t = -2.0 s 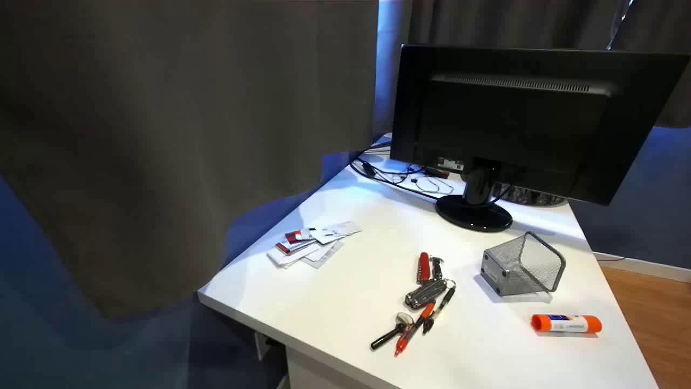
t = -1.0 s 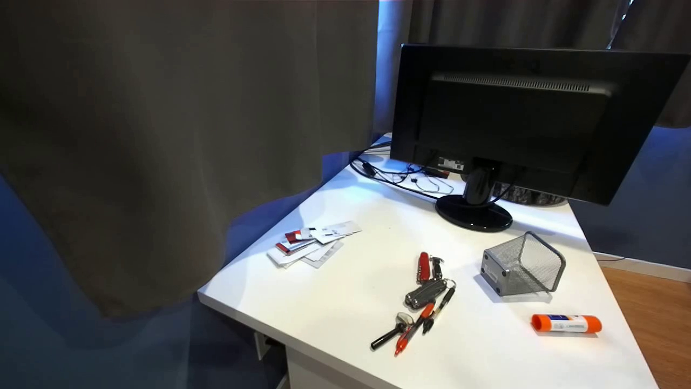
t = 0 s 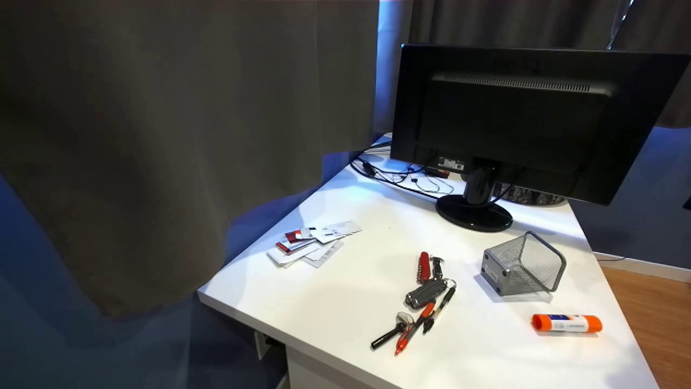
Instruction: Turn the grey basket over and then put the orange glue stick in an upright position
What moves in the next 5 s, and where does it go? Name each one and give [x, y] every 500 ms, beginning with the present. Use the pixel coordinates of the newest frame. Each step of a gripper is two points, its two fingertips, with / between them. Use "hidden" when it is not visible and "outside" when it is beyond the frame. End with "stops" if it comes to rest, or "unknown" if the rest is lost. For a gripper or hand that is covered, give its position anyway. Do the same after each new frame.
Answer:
grey mesh basket: [524, 266] [524, 266] [524, 266] [524, 266] [524, 266] [522, 264] [517, 256] [512, 246] [517, 237] [528, 240] [527, 248]
gripper: outside [670, 233]/[654, 218] [608, 236]/[591, 222] [573, 248]/[559, 232] [553, 259]/[543, 242] [540, 257]/[537, 250] [533, 245]/[533, 243] [527, 237]/[527, 236] [530, 228]/[529, 228] [535, 233]/[534, 234] [532, 241]/[530, 242]

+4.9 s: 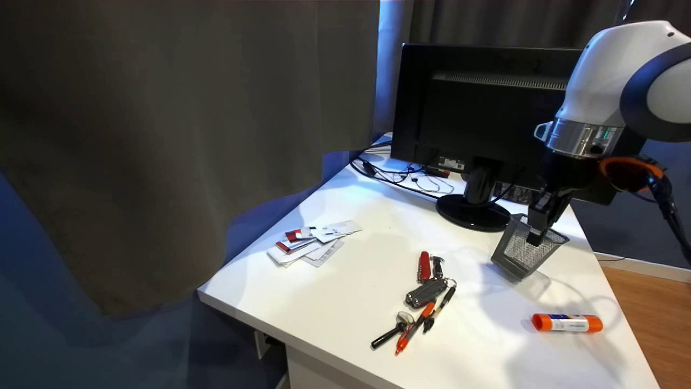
gripper: [533, 241]/[532, 242] [538, 230]/[525, 235] [581, 224]/[545, 223] [591, 226]/[552, 222] [602, 249]/[555, 237] [624, 288]/[569, 263] [643, 324]/[581, 290] [634, 330]/[575, 288] [629, 345]/[573, 299] [612, 344]/[564, 299] [589, 340]/[563, 313]

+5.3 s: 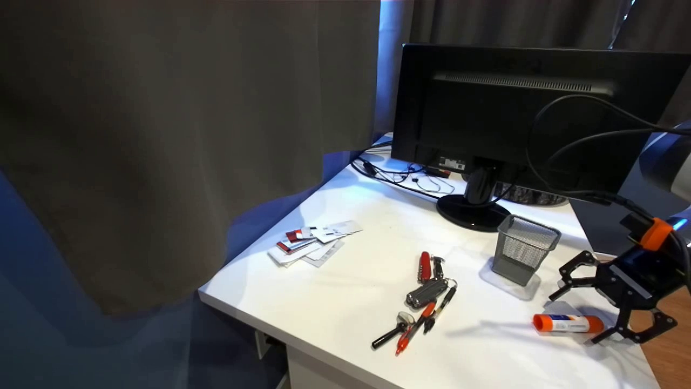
orange glue stick: [567, 323] [569, 325] [584, 325] [609, 321] [611, 303] [610, 288] [602, 283] [593, 278] [592, 269] [595, 265] [596, 262]
gripper: [592, 342]/[552, 303] [577, 338]/[558, 320] [592, 334]/[574, 320] [616, 328]/[596, 315] [617, 308]/[597, 299] [614, 289]/[594, 280] [610, 282]/[591, 274] [601, 281]/[583, 273] [596, 268]/[579, 260] [602, 268]/[585, 260] [604, 264]/[587, 256]

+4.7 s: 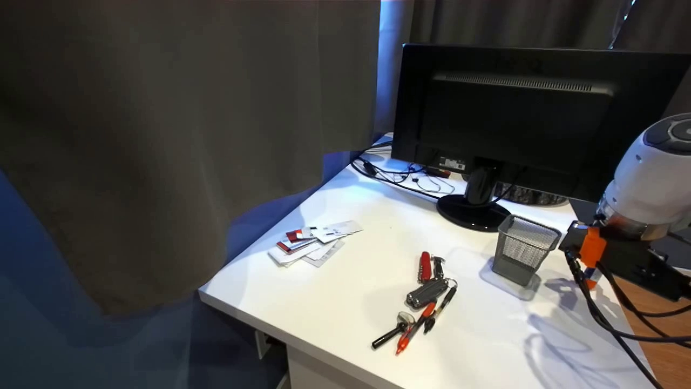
orange glue stick: [597, 265] [596, 261] [591, 256] [591, 253] stops
gripper: [603, 266]/[586, 259] [602, 262]/[586, 255] [597, 258]/[581, 251] [596, 256]/[580, 249] [594, 252]/[579, 245] [602, 255]/[574, 244] [618, 252]/[570, 232] [620, 242]/[573, 221] [640, 231]/[589, 207] [646, 212]/[591, 186] [651, 198]/[589, 177]

